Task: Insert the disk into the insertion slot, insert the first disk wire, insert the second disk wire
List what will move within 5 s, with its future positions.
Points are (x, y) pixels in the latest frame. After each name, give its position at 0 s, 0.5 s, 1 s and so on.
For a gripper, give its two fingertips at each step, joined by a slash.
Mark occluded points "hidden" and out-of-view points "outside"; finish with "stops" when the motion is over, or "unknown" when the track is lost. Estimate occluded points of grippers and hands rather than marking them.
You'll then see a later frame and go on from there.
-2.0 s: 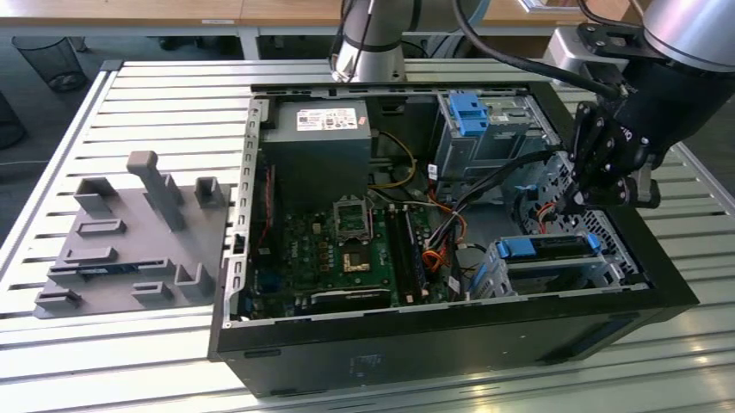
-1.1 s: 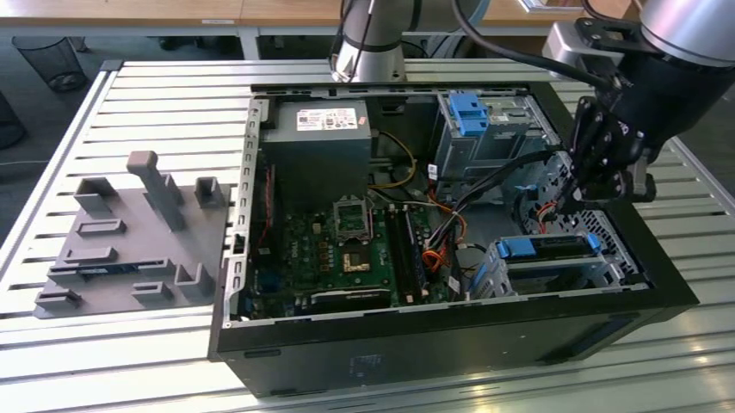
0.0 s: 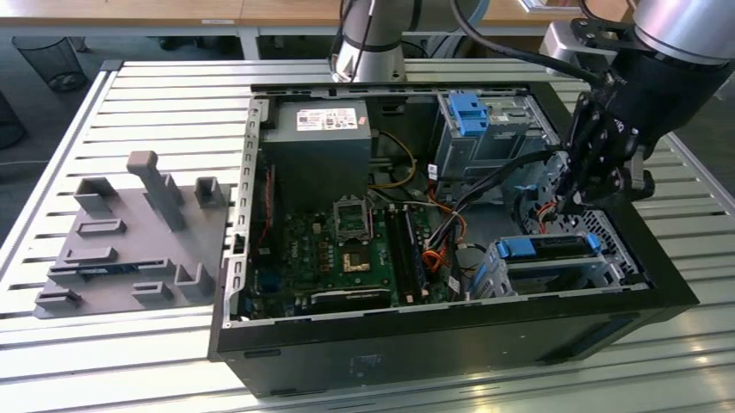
gripper: (564, 194)/(568, 208) (565, 197)/(569, 213) (564, 197)/(568, 213) (563, 197)/(567, 212) (564, 203)/(566, 207) (564, 203)/(566, 208) (564, 203)/(567, 208) (564, 206)/(567, 211) (565, 210)/(568, 215) (565, 214)/(568, 219) (566, 218)/(569, 224)

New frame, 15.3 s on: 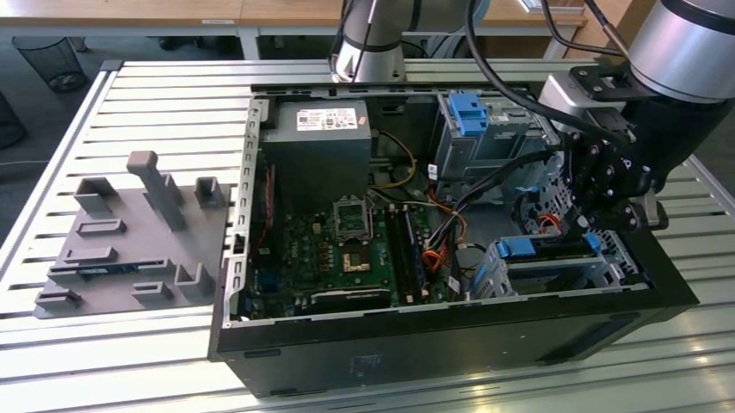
black disk cable with connector: (523, 161) (523, 161) (522, 161) (520, 162) (519, 162) (519, 163) (518, 163) (515, 165) (512, 166) stops
gripper: (572, 230)/(572, 230) (572, 230)/(572, 230) (570, 230)/(570, 230) (567, 230)/(567, 230) (565, 230)/(565, 231) (562, 230)/(563, 230) (565, 225)/(565, 225) (557, 225)/(558, 225) (550, 224)/(550, 224) (546, 219)/(546, 219) (542, 214)/(542, 214)

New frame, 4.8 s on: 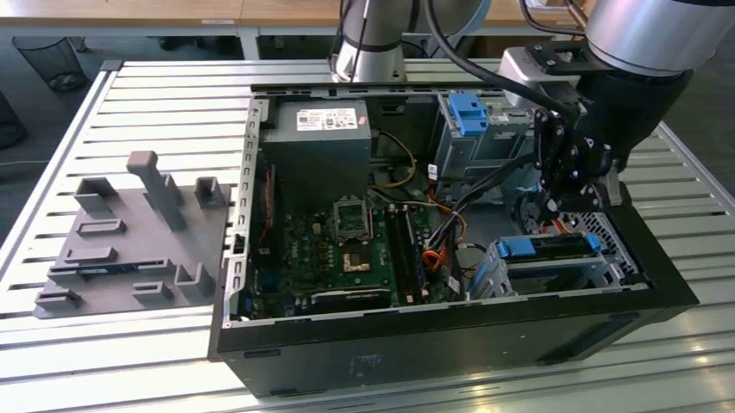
gripper: (543, 216)/(543, 216) (539, 211)/(540, 211) (535, 204)/(535, 205) (530, 197)/(530, 197) (528, 192)/(529, 193) (528, 188)/(528, 189) (526, 185)/(526, 185) (524, 181)/(525, 182) (523, 181)/(528, 190) (524, 184)/(529, 194) (523, 184)/(530, 197)

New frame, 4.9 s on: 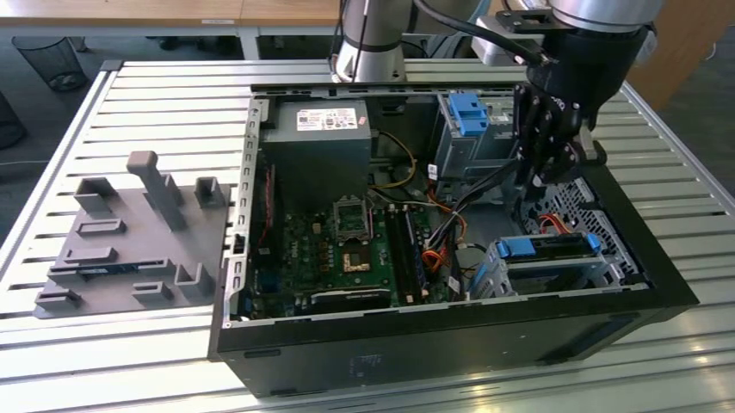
gripper: (523, 183)/(530, 197) (522, 186)/(530, 199) (522, 191)/(530, 204) (526, 198)/(528, 202) (527, 200)/(529, 203) (529, 202)/(531, 205) (531, 207)/(533, 211) (532, 209)/(534, 213) (528, 203)/(530, 206) (529, 206)/(531, 210) (531, 210)/(533, 214)

